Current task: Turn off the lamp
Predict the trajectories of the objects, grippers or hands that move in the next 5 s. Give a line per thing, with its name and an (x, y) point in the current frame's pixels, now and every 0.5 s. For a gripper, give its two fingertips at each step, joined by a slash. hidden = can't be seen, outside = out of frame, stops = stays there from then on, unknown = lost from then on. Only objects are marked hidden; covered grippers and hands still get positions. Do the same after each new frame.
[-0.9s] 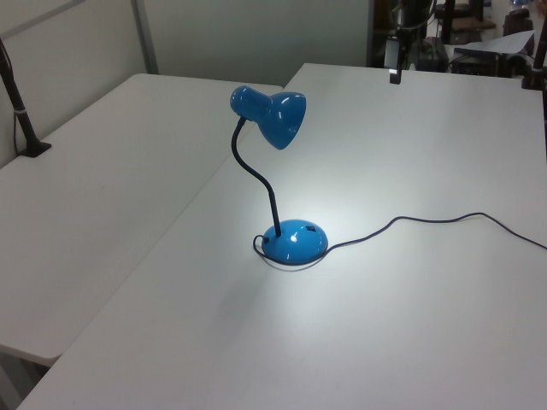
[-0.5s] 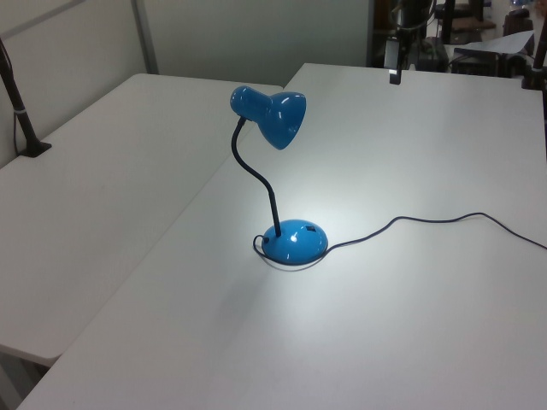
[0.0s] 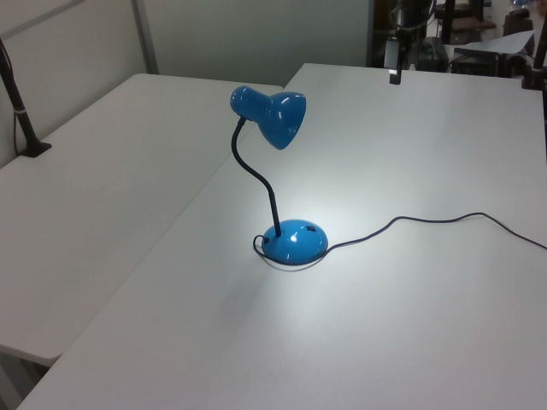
gripper: (413, 64)/(396, 83) (408, 72)/(400, 83) (402, 85)/(402, 85) (379, 126)/(379, 126) (349, 176)/(349, 176) (323, 204)/(323, 204) (315, 219)/(315, 219) (316, 227)/(316, 228) (321, 228)/(321, 229) (361, 186)/(361, 187) (400, 107)/(396, 117)

